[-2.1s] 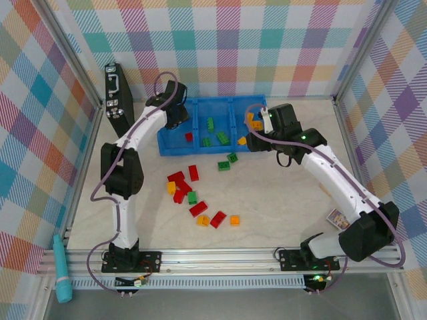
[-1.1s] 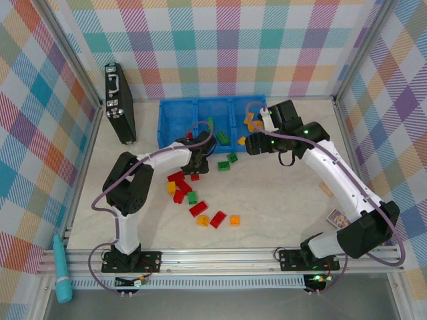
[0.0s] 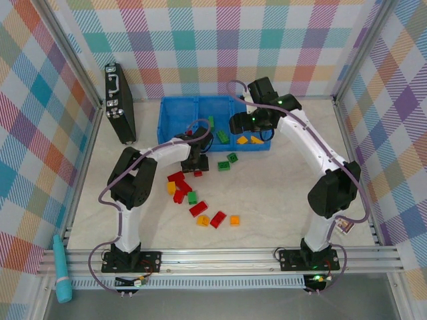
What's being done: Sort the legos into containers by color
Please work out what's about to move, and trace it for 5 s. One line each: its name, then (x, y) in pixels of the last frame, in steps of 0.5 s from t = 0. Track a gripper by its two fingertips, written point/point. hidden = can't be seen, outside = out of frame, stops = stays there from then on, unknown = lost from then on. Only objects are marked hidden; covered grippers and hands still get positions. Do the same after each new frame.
long red brick: (197, 169) (194, 169) (191, 149) (177, 132) (174, 135) (170, 139) hidden (170, 139) (170, 139) (170, 139) hidden
robot's left gripper: (190, 170)/(202, 169) (192, 169)/(198, 169) (187, 148)/(193, 147) (174, 131)/(179, 130) (169, 136)/(181, 133) (163, 137)/(176, 137) (164, 177)/(176, 177) (171, 196)/(183, 197) (176, 198)/(185, 199) (175, 196)/(182, 197) (172, 134)/(180, 134)

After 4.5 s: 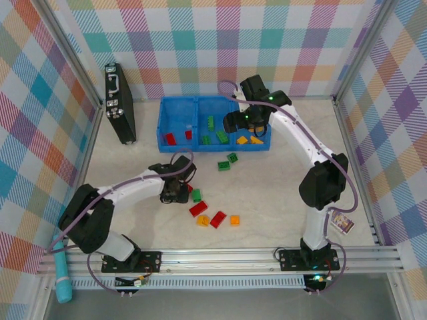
robot's left gripper: (175, 197)/(182, 198) (172, 134)/(180, 134) (173, 127)/(180, 127) (177, 141)/(186, 140) (169, 126)/(182, 125) (162, 167)/(174, 164) (174, 186)/(184, 178) (183, 186)/(193, 178) (180, 188)/(190, 182) (180, 190)/(190, 184) (181, 192)/(190, 187)
robot's right gripper: (228, 128)/(247, 123) (230, 129)/(248, 125) (228, 128)/(246, 123) (225, 126)/(243, 122) (222, 129)/(240, 124) (222, 132)/(241, 128) (223, 133)/(241, 129) (228, 134)/(247, 128) (230, 138)/(249, 131) (232, 136)/(251, 130) (233, 135)/(252, 130)

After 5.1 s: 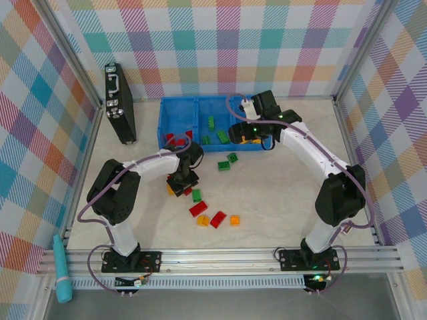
long red brick: (184, 188) (182, 182) (178, 142) (177, 131) (178, 131) (180, 128) stops
robot's left gripper: (181, 193)/(189, 187) (180, 185)/(186, 182) (176, 144)/(181, 140) (174, 132)/(180, 128) (171, 122)/(182, 118) (155, 139)/(169, 144) (169, 160)/(179, 166) (173, 165)/(183, 173) (174, 168)/(184, 177) (175, 172)/(183, 179) (176, 167)/(180, 171)

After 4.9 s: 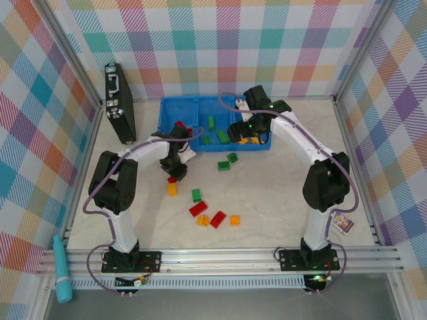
long red brick: (175, 177) (175, 162) (174, 147) (173, 135) (172, 132) stops
robot's left gripper: (175, 173)/(179, 177) (179, 129)/(183, 133) (175, 127)/(182, 130) (171, 120)/(184, 125) (156, 93)/(176, 101) (137, 94)/(164, 103) (133, 97)/(162, 107) (131, 108)/(160, 119) (123, 125)/(153, 137) (138, 142)/(163, 159) (155, 154)/(176, 172)
robot's right gripper: (234, 137)/(253, 130) (235, 138)/(254, 131) (232, 155)/(251, 149) (222, 200)/(238, 188) (216, 221)/(230, 204) (214, 226)/(227, 208) (217, 226)/(227, 211) (217, 213)/(226, 202) (194, 130)/(204, 121) (179, 128)/(186, 117) (177, 132)/(184, 117)

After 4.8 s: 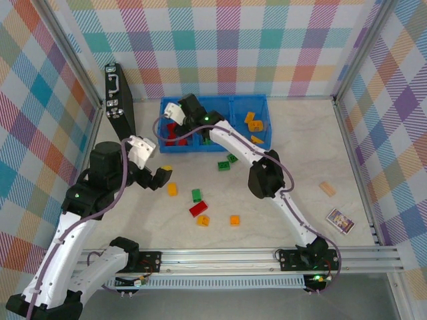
long red brick: (198, 209) (198, 209) (198, 209) (198, 209) (198, 209) (198, 209) hidden hidden hidden hidden (177, 127)
robot's left gripper: (146, 149)/(169, 167) (166, 161)/(184, 181) (181, 181)/(196, 196) (190, 194)/(204, 207) (192, 199)/(205, 210) (194, 204)/(205, 211) (195, 207)/(201, 210) (196, 165)/(203, 168) (172, 122)/(179, 123) (169, 119)/(177, 120) (171, 117)/(181, 118)
robot's right gripper: (177, 129)/(183, 117) (176, 132)/(184, 114) (194, 93)/(210, 72) (212, 115)/(230, 96) (218, 110)/(238, 92) (224, 111)/(246, 93) (228, 115)/(250, 97) (238, 136)/(261, 123) (241, 185)/(263, 183) (228, 206)/(250, 206) (225, 218)/(246, 217)

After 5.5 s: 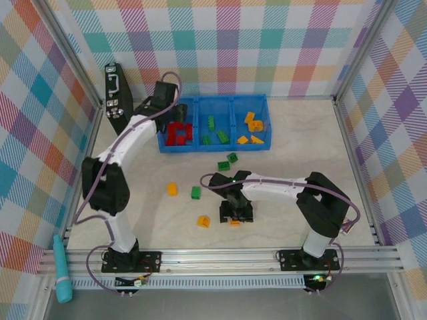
square orange brick: (235, 220) (236, 216) hidden hidden (248, 130) hidden (240, 121) stops
yellow-orange brick: (172, 189) (172, 189) (172, 189) (172, 189) (172, 189) (172, 189) (172, 189) (171, 193) (175, 187) (185, 165) (195, 143)
robot's left gripper: (167, 109)/(180, 110) (151, 100)/(169, 103) (142, 152)/(160, 154) (143, 169)/(160, 169) (144, 176)/(161, 175) (150, 179)/(164, 177) (161, 183)/(174, 182) (167, 191)/(176, 191) (170, 189)/(177, 188) (183, 148)/(190, 146) (192, 138)/(198, 135)
robot's right gripper: (227, 222)/(243, 221) (231, 223)/(239, 223) (245, 170)/(253, 170) (243, 135)/(250, 133) (243, 127)/(254, 126) (241, 124)/(255, 122) (244, 117)/(260, 115) (245, 118)/(261, 116) (247, 121)/(264, 118) (233, 143)/(249, 139) (201, 154)/(215, 146)

